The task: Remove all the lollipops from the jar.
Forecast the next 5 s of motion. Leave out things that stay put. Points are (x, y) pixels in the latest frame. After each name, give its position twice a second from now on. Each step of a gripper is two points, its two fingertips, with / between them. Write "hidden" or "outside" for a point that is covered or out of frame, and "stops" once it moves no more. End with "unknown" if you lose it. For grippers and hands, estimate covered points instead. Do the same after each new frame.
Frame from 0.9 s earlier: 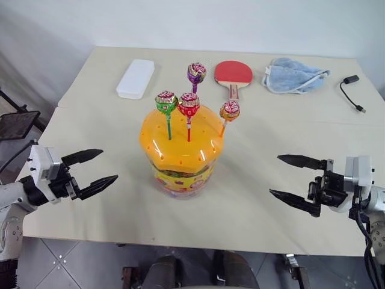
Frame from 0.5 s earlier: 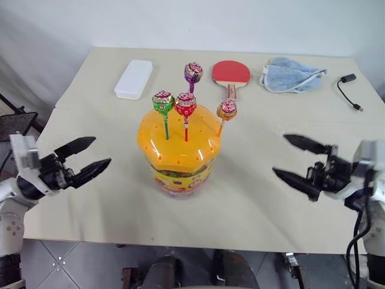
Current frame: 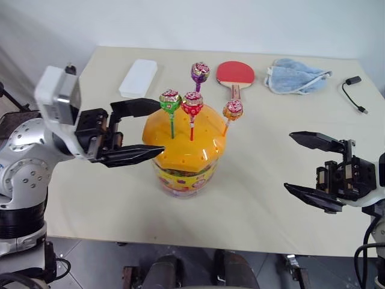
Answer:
green lollipop: (171, 109) (170, 101) (143, 66) (77, 170) (91, 186) (90, 186) (88, 186) (88, 185) (85, 188) (90, 184) (90, 184)
orange lollipop: (232, 114) (235, 114) (233, 113) (235, 115) (231, 116) (234, 111) (238, 107) (263, 87) (307, 140) (318, 165) (316, 165)
red lollipop: (192, 111) (197, 111) (197, 111) (197, 113) (192, 112) (192, 113) (191, 114) (190, 113) (184, 112) (192, 111) (192, 111)
purple lollipop: (200, 79) (203, 79) (197, 78) (202, 80) (199, 81) (198, 81) (196, 80) (196, 80) (189, 80) (197, 80) (197, 80)
left gripper: (162, 105)/(165, 149) (179, 108)/(181, 135) (164, 86)/(167, 90) (84, 177)/(85, 178) (88, 190)/(93, 192) (95, 166)/(101, 175) (102, 141)/(108, 158) (110, 123)/(116, 145) (125, 128)/(131, 153) (127, 127)/(132, 152) (124, 127)/(129, 151)
right gripper: (289, 134)/(283, 184) (306, 144)/(298, 191) (312, 147)/(301, 190) (301, 143)/(292, 187) (283, 142)/(276, 178) (259, 130)/(254, 155) (235, 118)/(232, 132) (234, 92)/(233, 96) (297, 145)/(294, 147) (318, 168)/(305, 176) (289, 148)/(277, 168)

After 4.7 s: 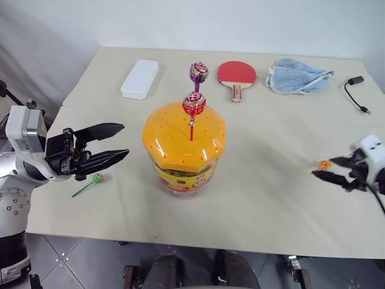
green lollipop: (91, 183) (89, 184) (87, 185) (86, 186) (88, 185) (84, 188) (85, 187) (86, 186) (82, 187) (82, 187) (78, 191)
orange lollipop: (319, 166) (314, 165) (309, 164) (309, 164) (312, 164) (307, 161) (310, 162) (312, 162) (306, 160) (306, 160) (302, 158)
red lollipop: (194, 111) (192, 111) (189, 112) (210, 101) (299, 74) (342, 163) hidden hidden (362, 171) hidden (354, 166)
purple lollipop: (199, 79) (196, 80) (194, 80) (193, 79) (196, 79) (191, 78) (192, 79) (193, 79) (186, 79) (237, 46) (312, 100)
left gripper: (125, 126)/(129, 151) (124, 127)/(128, 151) (124, 128)/(127, 151) (124, 128)/(128, 150) (126, 131)/(130, 155) (133, 145)/(134, 172) (115, 138)/(119, 161) (97, 130)/(104, 151) (98, 129)/(105, 149) (110, 128)/(115, 153) (126, 144)/(127, 172)
right gripper: (329, 160)/(312, 172) (263, 140)/(254, 165) (196, 120)/(197, 157) (204, 116)/(202, 122) (288, 91)/(286, 96) (338, 162)/(334, 167) (291, 122)/(287, 140) (243, 82)/(240, 113) (182, 83)/(179, 106) (218, 55)/(216, 64) (302, 104)/(298, 109)

